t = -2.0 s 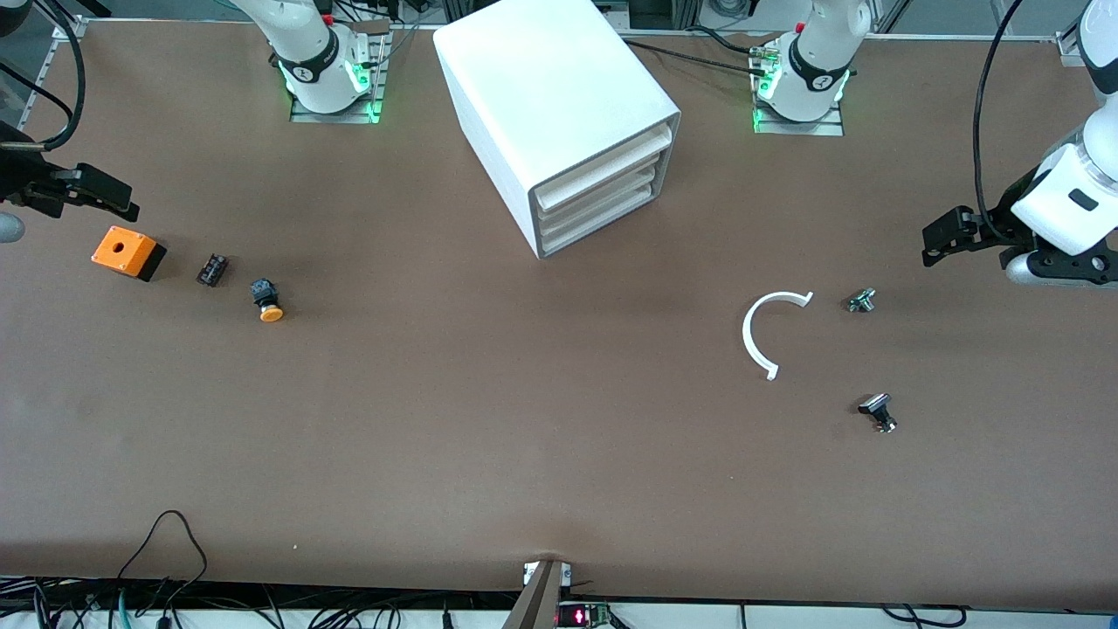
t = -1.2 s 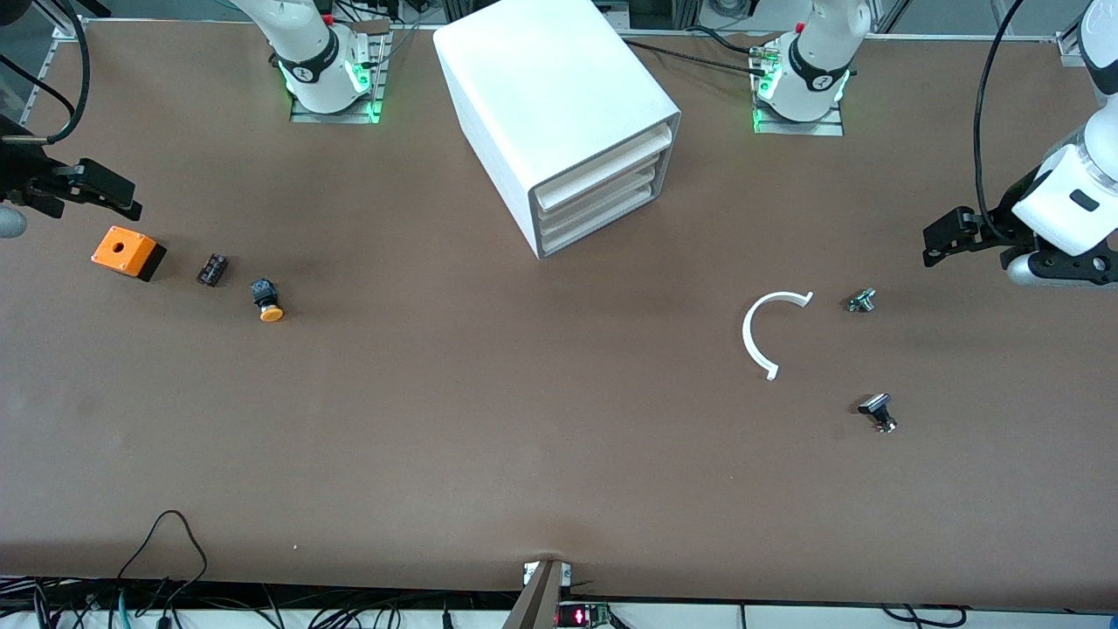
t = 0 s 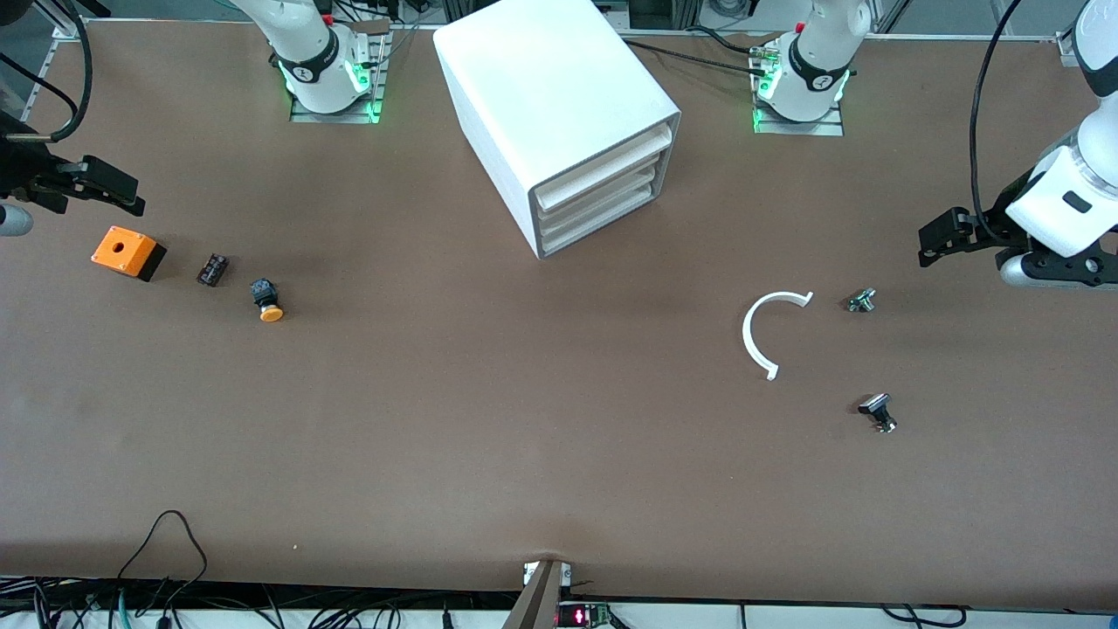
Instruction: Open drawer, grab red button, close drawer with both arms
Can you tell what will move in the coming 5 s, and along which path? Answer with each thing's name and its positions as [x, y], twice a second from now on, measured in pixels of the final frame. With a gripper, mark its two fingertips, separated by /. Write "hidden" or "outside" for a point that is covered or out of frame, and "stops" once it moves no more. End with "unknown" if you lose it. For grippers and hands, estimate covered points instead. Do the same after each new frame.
white drawer: [573, 114] [573, 114] [573, 114] [573, 114] [573, 114] [573, 114] [573, 114] [576, 123] [592, 160] [614, 201] [630, 228]
red push button: hidden hidden hidden hidden hidden hidden hidden hidden [582, 191] [607, 230] [623, 258]
robot's left gripper: [923, 261]/[994, 264] [909, 265]/[978, 269] [853, 260]/[911, 267] [758, 252]/[801, 264] [665, 209]/[697, 223] [633, 185]/[657, 201] [615, 165]/[638, 181] [602, 162]/[614, 172] [629, 205]/[634, 209] [662, 251]/[666, 255] [676, 278]/[692, 290]
robot's right gripper: [68, 207]/[139, 210] [69, 208]/[140, 210] [81, 217]/[150, 219] [155, 243]/[220, 239] [168, 251]/[233, 245] [171, 251]/[236, 244] [169, 253]/[232, 243] [173, 256]/[235, 242] [194, 266]/[250, 251] [247, 298]/[301, 271] [352, 327]/[397, 282]

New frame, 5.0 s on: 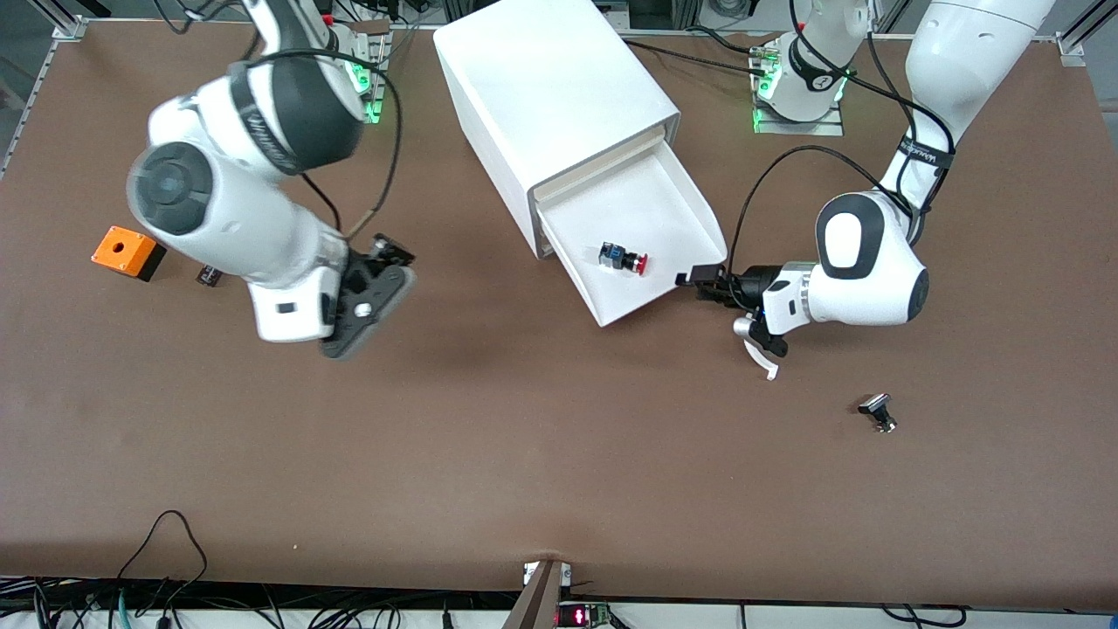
red push button: [624, 259] [624, 259] [624, 259] [624, 259] [624, 259] [624, 259] [624, 259] [624, 259] [625, 254] [610, 247] [585, 240]
robot's left gripper: [677, 281]/[694, 293] [772, 333]/[806, 353] [875, 288]/[924, 315] [974, 235]/[1042, 257] [932, 230]/[1002, 240] [934, 223]/[1006, 231] [927, 230]/[996, 238] stops
robot's right gripper: [359, 328]/[403, 282] [480, 294]/[506, 240] [545, 278]/[550, 222] [605, 251]/[600, 200] [609, 264]/[603, 215] [610, 276]/[608, 229] [607, 277]/[612, 230] [607, 275]/[613, 229] [612, 259]/[615, 241] [606, 257]/[609, 240] [569, 248]/[575, 230]

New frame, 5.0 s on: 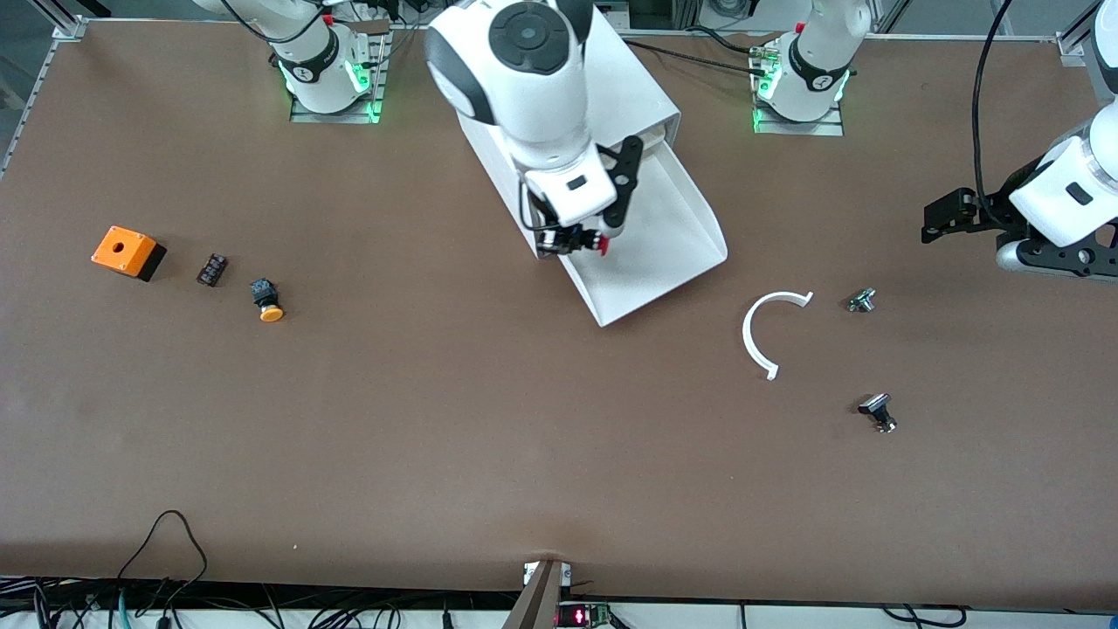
red push button: [583, 239] [486, 295] [381, 323] [345, 334] [347, 328] [349, 321] stops
robot's left gripper: [925, 237]/[994, 245] [924, 237]/[993, 245] [921, 240]/[991, 249] [915, 247]/[984, 256] [909, 255]/[974, 265] [903, 257]/[968, 267] [885, 268]/[944, 284] [826, 281]/[880, 293] [736, 319]/[788, 317] [681, 325]/[728, 315] [673, 319]/[719, 309]
robot's right gripper: [565, 250]/[571, 232] [464, 300]/[477, 284] [346, 316]/[365, 306] [325, 330]/[344, 326] [340, 314]/[356, 310] [327, 315]/[370, 304] [313, 323]/[364, 312] [285, 320]/[343, 311] [236, 297]/[302, 290] [128, 290]/[196, 292] [93, 251]/[164, 253]

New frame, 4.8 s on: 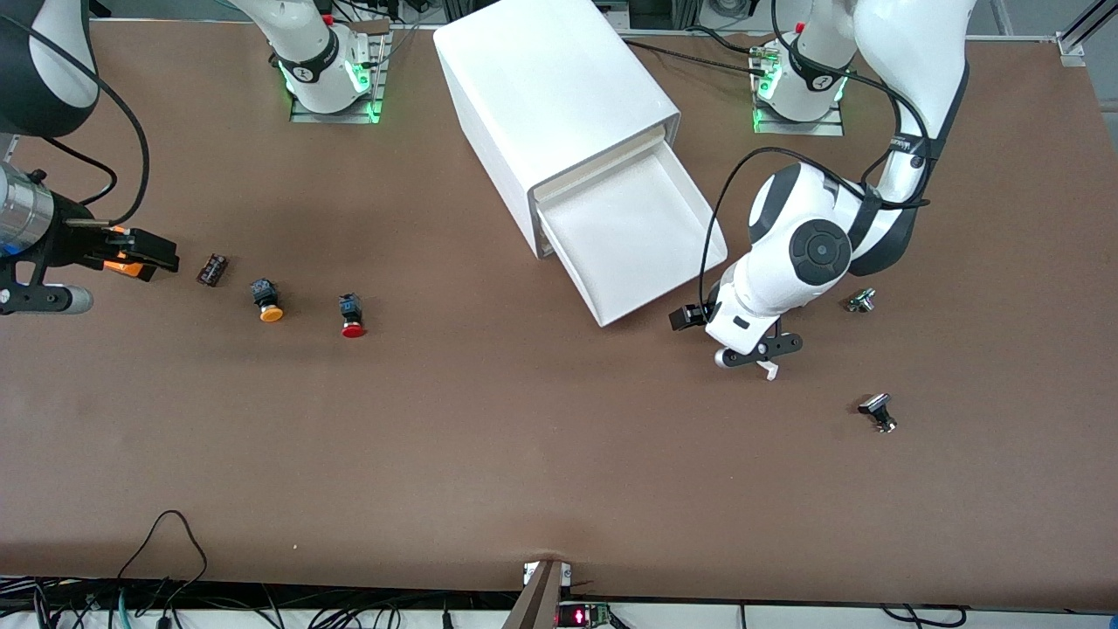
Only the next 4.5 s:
white drawer: [631, 229] [626, 224] [599, 178] [577, 123] [573, 114] stops
robot's left gripper: [679, 324]/[725, 313] [655, 298]/[700, 289] [620, 252]/[663, 242] [598, 207]/[641, 201] [621, 238]/[665, 229] [733, 282]/[783, 279] [849, 236]/[911, 235] [918, 244]/[986, 242] stops
robot's right gripper: [104, 263]/[173, 265] [65, 236]/[138, 238] [57, 237]/[129, 238] [53, 229]/[125, 231] [67, 230]/[136, 231] [70, 224]/[139, 225] [77, 225]/[146, 225] stops

